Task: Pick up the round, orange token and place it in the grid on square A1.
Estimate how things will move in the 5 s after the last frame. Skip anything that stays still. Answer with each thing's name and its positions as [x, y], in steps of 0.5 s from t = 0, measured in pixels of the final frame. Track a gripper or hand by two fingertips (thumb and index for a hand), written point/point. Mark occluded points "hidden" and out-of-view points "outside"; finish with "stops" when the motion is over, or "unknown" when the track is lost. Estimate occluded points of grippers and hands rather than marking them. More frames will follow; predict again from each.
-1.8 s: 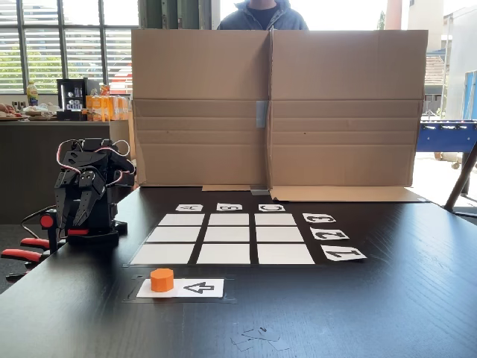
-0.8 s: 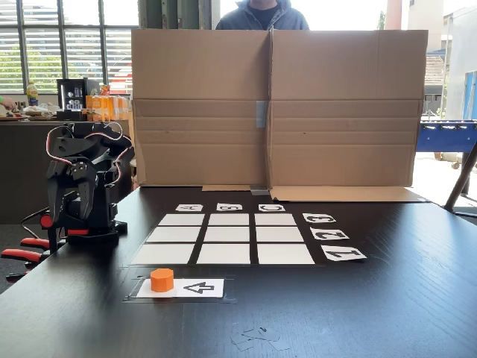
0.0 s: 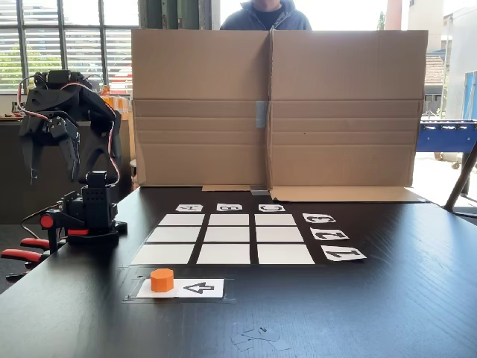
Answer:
black robot gripper: [32, 184]/[74, 182] [60, 204]/[107, 198] [84, 223]/[130, 216] [109, 242]/[153, 234] [134, 261]/[176, 251] [141, 269]/[183, 258] [147, 276]/[189, 265] [149, 282]/[190, 268] [150, 285]/[192, 272] [149, 287]/[184, 278] [148, 288]/[176, 282]

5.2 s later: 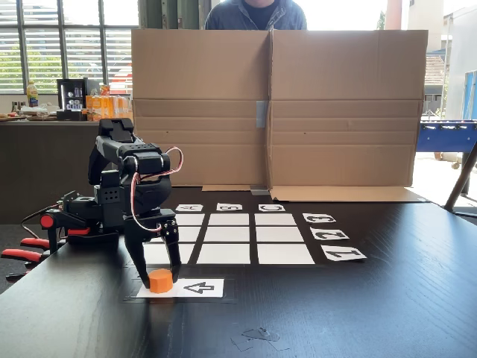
orange token: [161, 280] [138, 222] [128, 191] [136, 203] [143, 216] [149, 232] [155, 242] [159, 244] stops
black robot gripper: [148, 289]/[174, 283] [125, 229]/[153, 223] [115, 198]/[143, 192] [125, 209]/[149, 204] [133, 222]/[155, 217] [139, 238]/[160, 232] [145, 249]/[166, 243] [150, 250]/[170, 244] [152, 252]/[173, 245] [152, 248]/[180, 237] [153, 243]/[187, 230]

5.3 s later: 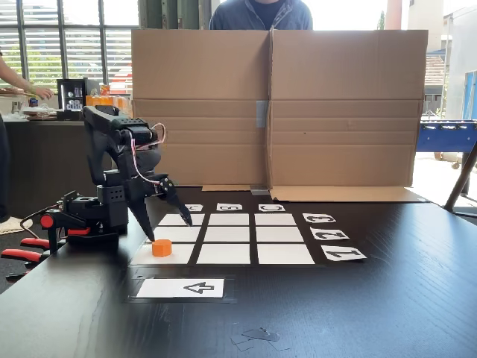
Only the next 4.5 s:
black robot gripper: [153, 241]/[191, 226] [125, 205]/[169, 192] [83, 187]/[129, 178] [46, 180]/[89, 176] [45, 203]/[73, 200] [43, 226]/[56, 225] [43, 241]/[47, 240] stops
bystander's hand: [43, 99]/[52, 96] [53, 99]/[58, 97] [59, 100]/[65, 98] [64, 101]/[70, 99] outside outside outside [17, 106]/[21, 105] [26, 105]/[31, 105] [24, 104]/[28, 104]

